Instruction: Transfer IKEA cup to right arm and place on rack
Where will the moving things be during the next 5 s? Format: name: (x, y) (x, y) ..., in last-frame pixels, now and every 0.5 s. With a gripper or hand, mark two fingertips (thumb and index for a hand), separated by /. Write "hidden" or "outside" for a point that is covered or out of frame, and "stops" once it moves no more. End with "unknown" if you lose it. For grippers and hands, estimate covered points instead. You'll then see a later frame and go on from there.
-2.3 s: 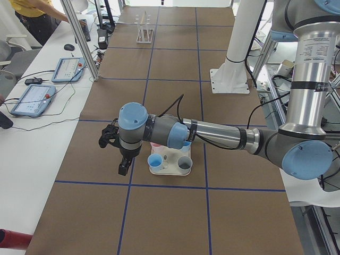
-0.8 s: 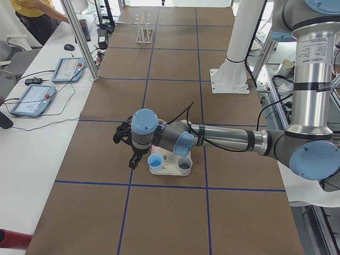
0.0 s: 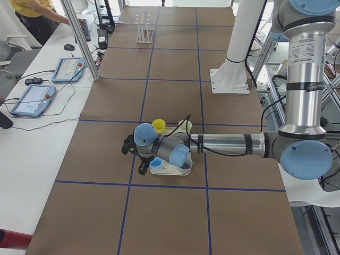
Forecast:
light blue cup: (155, 162) hidden hidden hidden hidden hidden hidden hidden (125, 115) (130, 95) (137, 69)
hand on the left: (78, 25)/(81, 24) (75, 31)/(79, 32) (72, 38)/(77, 39) (70, 44)/(74, 46) (71, 37)/(75, 40) (71, 35)/(75, 37) (71, 39)/(74, 41) (70, 42)/(74, 44) (70, 45)/(74, 47) (68, 45)/(72, 48) (66, 45)/(69, 49)
robot's left gripper: (145, 170)/(152, 154) (143, 174)/(150, 158) (144, 175)/(150, 159) (147, 177)/(154, 162) (149, 175)/(153, 166) (149, 167)/(149, 166) (143, 163)/(144, 162) (134, 158)/(135, 157) (127, 129)/(127, 128) (132, 98)/(132, 98) (140, 71)/(140, 71)
robot's right gripper: (163, 8)/(163, 5) (163, 9)/(163, 5) (163, 9)/(163, 6) (163, 9)/(163, 6) (163, 9)/(163, 6) (163, 9)/(163, 6) (161, 8)/(161, 5) (158, 8)/(158, 5) (155, 18)/(156, 16) (152, 30)/(156, 30) (148, 33)/(155, 36)

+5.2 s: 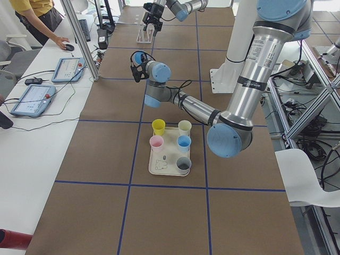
light blue cup: (140, 58) (143, 49) (146, 42) (147, 38) (149, 35) (151, 34) (152, 34) (151, 33) (150, 30) (147, 23) (144, 17)
robot's left gripper: (143, 64)/(143, 63) (146, 57)/(146, 56) (148, 49)/(148, 48) (150, 45)/(150, 45) (152, 43)/(152, 42) (153, 42)/(153, 42) (154, 45)/(151, 38) (155, 49)/(150, 36) (153, 50)/(148, 37) (153, 51)/(147, 38) (152, 52)/(147, 40)
robot's right gripper: (144, 32)/(153, 38) (141, 29)/(151, 38) (143, 29)/(153, 38) (144, 30)/(154, 39) (144, 31)/(154, 41) (145, 31)/(154, 41) (147, 33)/(154, 40) (145, 31)/(152, 39) (144, 27)/(150, 34) (140, 20)/(145, 24) (139, 16)/(142, 16)

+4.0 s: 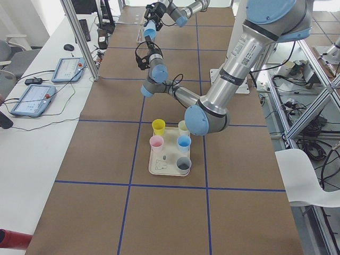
light blue cup: (150, 30) (147, 24) (144, 17) (148, 16) (150, 17) (151, 19) (151, 21) (151, 23) (150, 24) (150, 26) (149, 27)
robot's left gripper: (154, 50)/(148, 37) (153, 50)/(147, 38) (152, 52)/(147, 39) (152, 53)/(147, 40) (152, 53)/(147, 40) (152, 53)/(147, 40) (152, 53)/(147, 40) (152, 53)/(147, 40) (152, 53)/(147, 40) (152, 53)/(147, 40) (151, 57)/(146, 44)
robot's right gripper: (145, 28)/(151, 35) (141, 21)/(145, 26) (139, 16)/(142, 17) (144, 15)/(146, 12) (149, 19)/(150, 16) (149, 21)/(150, 17) (148, 21)/(149, 17) (147, 22)/(149, 18) (148, 24)/(149, 20) stops

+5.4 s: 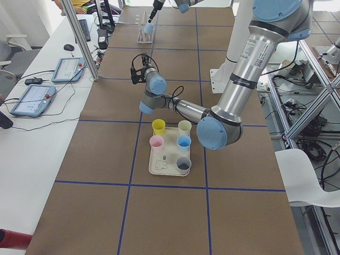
grey cup: (184, 165) hidden hidden hidden hidden hidden hidden hidden hidden hidden (137, 62)
robot's left gripper: (145, 70)/(143, 56) (144, 106)/(147, 90) (157, 149)/(163, 134) (172, 174)/(176, 158) (177, 180)/(181, 165) (179, 180)/(183, 166) (183, 169)/(184, 168) (178, 168)/(178, 168) (165, 149)/(165, 148) (141, 103)/(141, 102) (137, 65)/(137, 64)
robot's right gripper: (149, 24)/(151, 20) (150, 24)/(153, 21) (151, 24)/(153, 21) (152, 26)/(154, 23) (153, 27)/(156, 25) (154, 28)/(156, 25) (154, 28)/(156, 25) (153, 28)/(155, 26) (154, 31)/(157, 30) (157, 36)/(162, 39) (157, 28)/(165, 36)

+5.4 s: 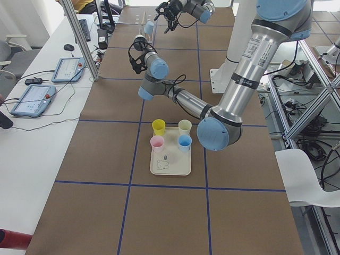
grey cup: (140, 43) (147, 35) (152, 30) (154, 29) (156, 28) (156, 28) (157, 27) (157, 26) (157, 25) (156, 22) (156, 19)
robot's left gripper: (143, 48)/(143, 48) (152, 38)/(151, 38) (156, 36)/(156, 35) (158, 35)/(158, 35) (159, 34)/(159, 33) (159, 33)/(159, 33) (161, 35)/(158, 30) (161, 40)/(155, 27) (157, 47)/(152, 34) (151, 57)/(147, 42) (145, 72)/(145, 56)
robot's right gripper: (155, 22)/(164, 34) (152, 23)/(162, 35) (151, 24)/(161, 36) (151, 23)/(160, 35) (150, 23)/(159, 35) (150, 24)/(158, 34) (151, 25)/(157, 34) (150, 24)/(156, 33) (152, 22)/(157, 29) (151, 21)/(155, 25) (152, 17)/(154, 18)

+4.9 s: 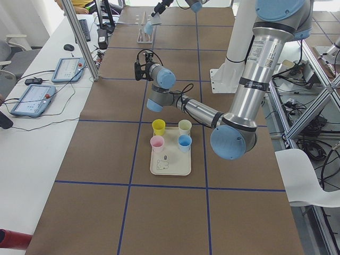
grey cup: (156, 20) (154, 16) (153, 13) (152, 11) (150, 14) (149, 16) (149, 19) (149, 20) stops
robot's left gripper: (145, 70)/(145, 55) (140, 80)/(142, 64) (141, 82)/(143, 67) (141, 82)/(143, 67) (141, 81)/(143, 66) (141, 80)/(143, 65) (141, 80)/(143, 64) (141, 80)/(143, 64) (140, 80)/(143, 65) (131, 98)/(137, 83) (134, 133)/(143, 119)
robot's right gripper: (152, 18)/(154, 19) (154, 12)/(156, 10) (153, 11)/(155, 8) (147, 11)/(149, 8) (145, 13)/(146, 10) (145, 14)/(147, 11) (146, 17)/(147, 13) (146, 19)/(147, 15) (145, 20)/(147, 15) (145, 17)/(147, 14) (149, 17)/(151, 15)

